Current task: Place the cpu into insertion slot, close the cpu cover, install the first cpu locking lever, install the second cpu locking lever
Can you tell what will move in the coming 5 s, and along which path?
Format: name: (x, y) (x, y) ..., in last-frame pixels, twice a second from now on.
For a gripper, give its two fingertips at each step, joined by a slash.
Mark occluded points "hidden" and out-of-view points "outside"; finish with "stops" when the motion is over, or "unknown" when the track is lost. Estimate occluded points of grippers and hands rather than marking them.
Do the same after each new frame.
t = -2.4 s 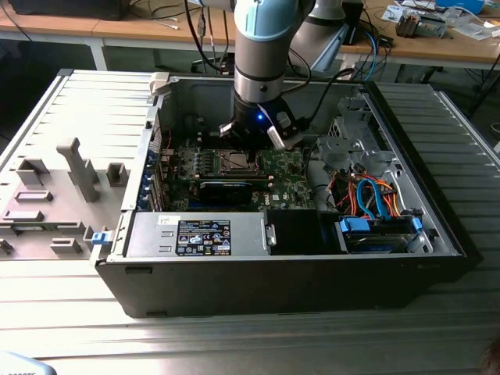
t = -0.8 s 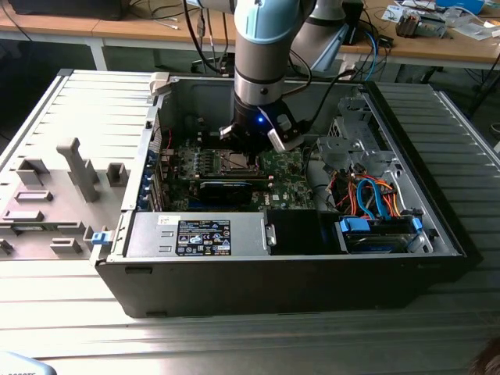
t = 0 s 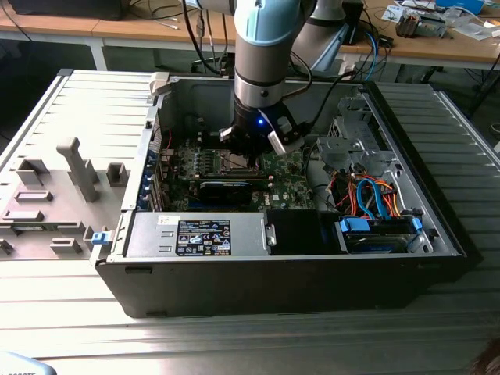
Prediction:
gripper: (252, 165)/(251, 165) (252, 167)/(252, 167) (252, 169)/(252, 169) (252, 170)/(252, 170) (252, 171)/(252, 171) (252, 171)/(252, 171) (252, 170)/(252, 170) (251, 167)/(251, 167) (249, 170)/(248, 170) (245, 170)/(244, 170) (241, 170)/(241, 170)

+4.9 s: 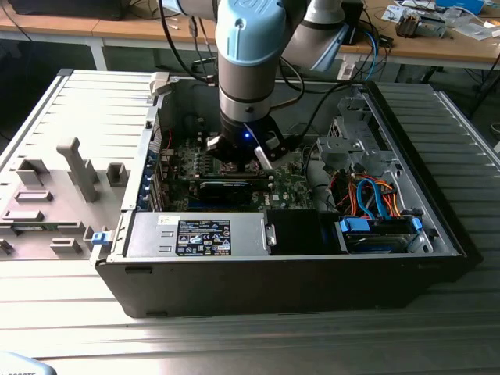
gripper: (242, 170)/(241, 170) (238, 170)/(237, 170) (232, 171)/(232, 171) (226, 171)/(226, 171) (221, 173)/(220, 173) stops

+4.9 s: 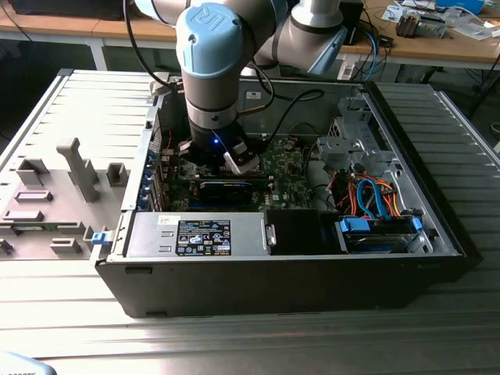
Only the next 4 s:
gripper: (217, 172)/(217, 172) (221, 171)/(221, 171) (226, 170)/(225, 170) (229, 168)/(229, 168) (234, 167)/(234, 167) (237, 166)/(237, 166) (239, 166)/(239, 166) (240, 165)/(239, 165) (240, 159)/(240, 159)

